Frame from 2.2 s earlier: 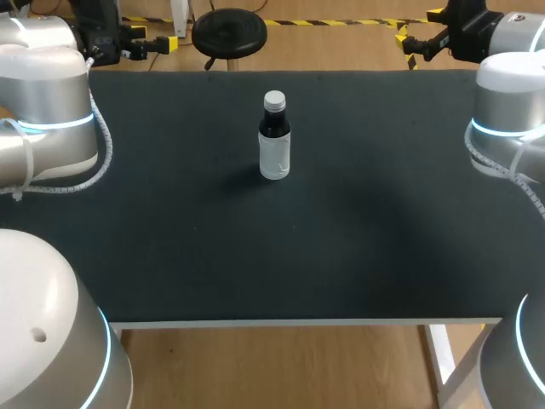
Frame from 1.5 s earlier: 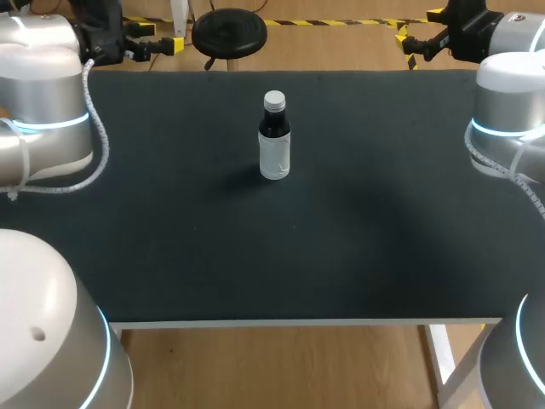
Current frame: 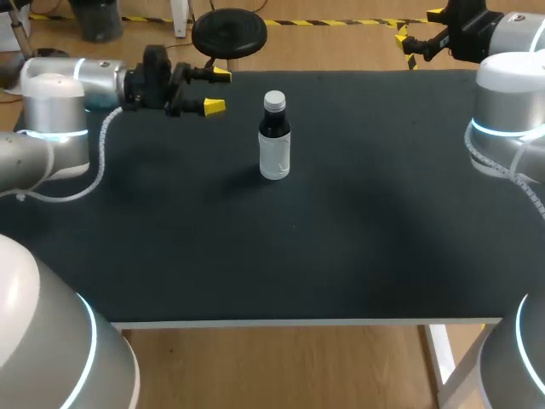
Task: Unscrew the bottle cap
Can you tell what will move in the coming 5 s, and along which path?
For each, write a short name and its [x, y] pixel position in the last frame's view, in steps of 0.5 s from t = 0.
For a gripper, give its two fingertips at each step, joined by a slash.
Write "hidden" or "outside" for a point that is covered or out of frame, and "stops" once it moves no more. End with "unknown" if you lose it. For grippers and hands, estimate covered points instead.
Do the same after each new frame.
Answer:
dark bottle with white label: [274, 142] [274, 142] [274, 142] [274, 142] [274, 142] [274, 142] [274, 139] [269, 131] [257, 123] [254, 125] [255, 127]
white bottle cap: [274, 101] [274, 101] [274, 101] [274, 101] [274, 101] [274, 101] [274, 97] [269, 89] [255, 81] stops
robot's left gripper: [230, 75]/[224, 99] [253, 93]/[243, 117] [266, 94]/[254, 118] [276, 95]/[263, 120] [286, 97]/[273, 121] [291, 97]/[277, 122] [289, 102]/[281, 116] [282, 93]/[277, 105] [265, 85]/[262, 98] [263, 87]/[262, 98] [262, 88]/[261, 100]

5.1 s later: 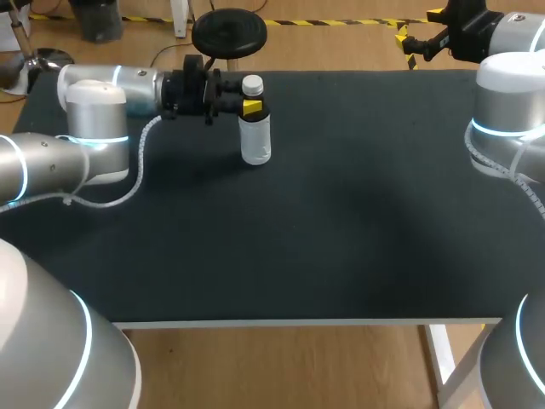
robot's right gripper: [397, 36]/[425, 14] [397, 36]/[425, 14] [397, 36]/[425, 14] [375, 37]/[401, 17] [326, 63]/[350, 44] [280, 84]/[303, 63] [255, 92]/[278, 71] [240, 96]/[263, 75] [233, 93]/[255, 73] [236, 88]/[258, 69] [234, 88]/[257, 69]

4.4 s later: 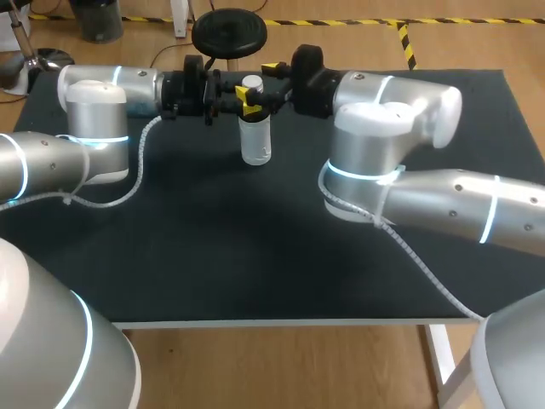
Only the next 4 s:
white bottle cap: [252, 84] [252, 84] [252, 84] [250, 85] [251, 87] [251, 87] [261, 83] [286, 74] [311, 66]
robot's right gripper: [237, 89]/[259, 69] [234, 88]/[257, 69] [236, 83]/[250, 72] [235, 83]/[244, 75] [239, 87]/[243, 77] [240, 92]/[237, 83] [245, 91]/[238, 82] [254, 77]/[244, 68] [305, 69]/[297, 61]

